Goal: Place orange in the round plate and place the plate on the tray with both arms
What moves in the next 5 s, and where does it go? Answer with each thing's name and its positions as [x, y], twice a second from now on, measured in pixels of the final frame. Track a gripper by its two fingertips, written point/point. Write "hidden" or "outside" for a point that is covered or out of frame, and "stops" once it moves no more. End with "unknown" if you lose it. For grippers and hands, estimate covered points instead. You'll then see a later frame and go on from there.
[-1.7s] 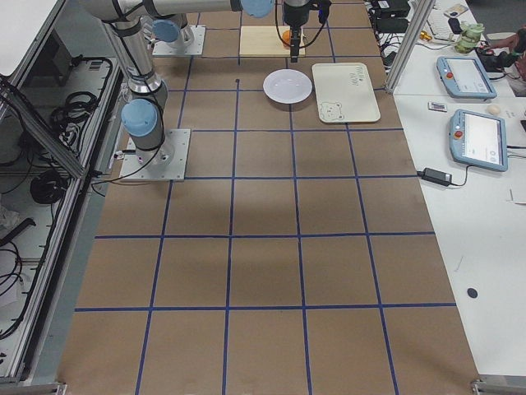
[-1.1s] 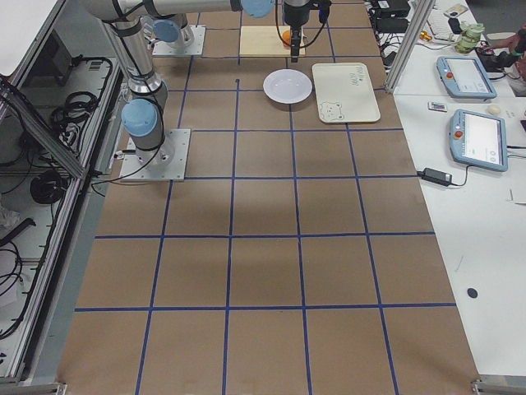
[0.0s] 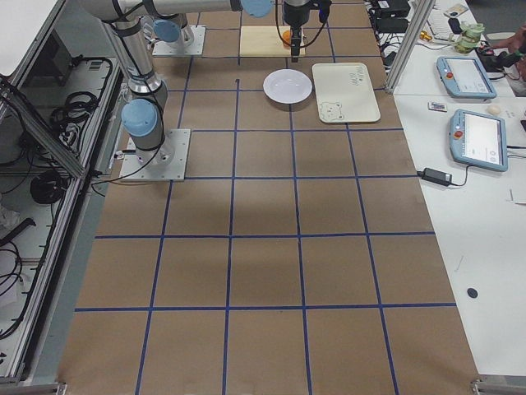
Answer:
orange: [289, 37] [289, 37] [289, 37] [289, 37] [290, 38] [294, 50] [288, 66] [283, 82] [287, 86] [291, 90] [292, 91]
robot's left gripper: outside [298, 11]/[298, 22] [293, 26]/[294, 36] [292, 33]/[292, 43] [293, 36]/[294, 44] [297, 45]/[299, 53] [289, 66]/[295, 74] [284, 78]/[289, 86] [288, 69]/[295, 78] [291, 33]/[295, 43] outside/[287, 3]
robot's right gripper: [295, 44]/[295, 62] [295, 44]/[294, 62] [295, 45]/[294, 62] [295, 45]/[294, 62] [295, 45]/[294, 62] [295, 45]/[294, 62] [295, 45]/[294, 63] [295, 45]/[294, 63] [297, 45]/[296, 62] [300, 39]/[299, 59] [303, 57]/[300, 79]

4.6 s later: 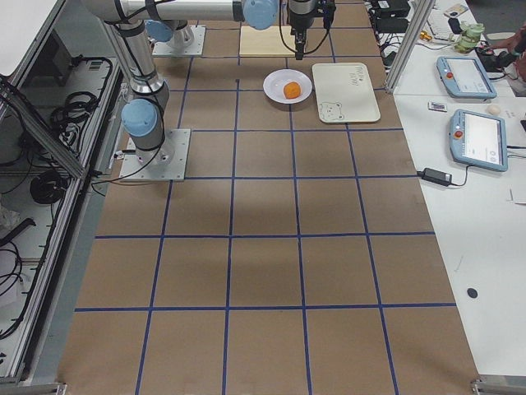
robot's left gripper: [290, 25]/[293, 35] outside/[287, 0] outside/[290, 4] outside stops
robot's right gripper: [301, 38]/[299, 59] [302, 61]/[298, 84] [292, 79]/[288, 101] [286, 86]/[282, 107] [284, 84]/[280, 104] [283, 85]/[279, 105] [281, 85]/[278, 104] [282, 85]/[279, 102] [282, 86]/[280, 99] [281, 88]/[280, 93] [283, 85]/[282, 89]

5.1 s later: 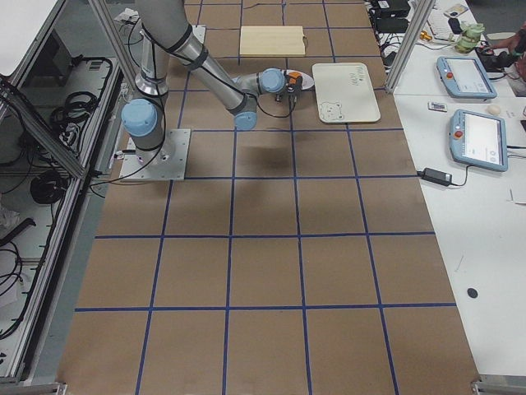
orange: [294, 80] [292, 77] [295, 70] [309, 59] [328, 62] [347, 65] [346, 70] [343, 73] [343, 74] hidden hidden
white round plate: [290, 81] [291, 81] [295, 76] [308, 66] [327, 69] [347, 72] [346, 77] [342, 80] [342, 81] stops
robot's right gripper: [284, 85]/[283, 88] [284, 85]/[284, 87] [289, 81]/[288, 83] [304, 65]/[303, 67] [338, 64]/[337, 66] [348, 76]/[348, 78] [340, 84]/[340, 86] [338, 86]/[337, 88] [338, 86]/[338, 88] [338, 87]/[337, 90] [348, 87]/[343, 102]

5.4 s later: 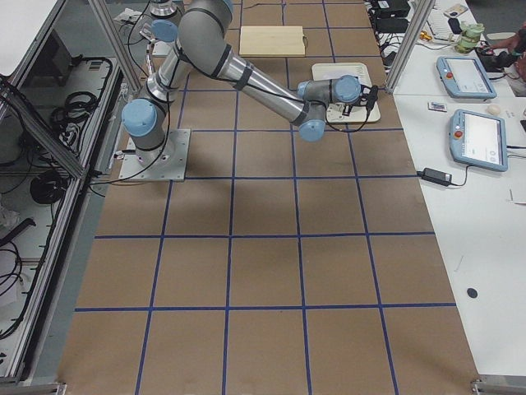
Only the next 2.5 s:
robot's right gripper: [354, 90]/[349, 108] [343, 81]/[340, 100] [318, 51]/[320, 67] [299, 34]/[302, 50] [297, 37]/[301, 53] [293, 36]/[296, 53]

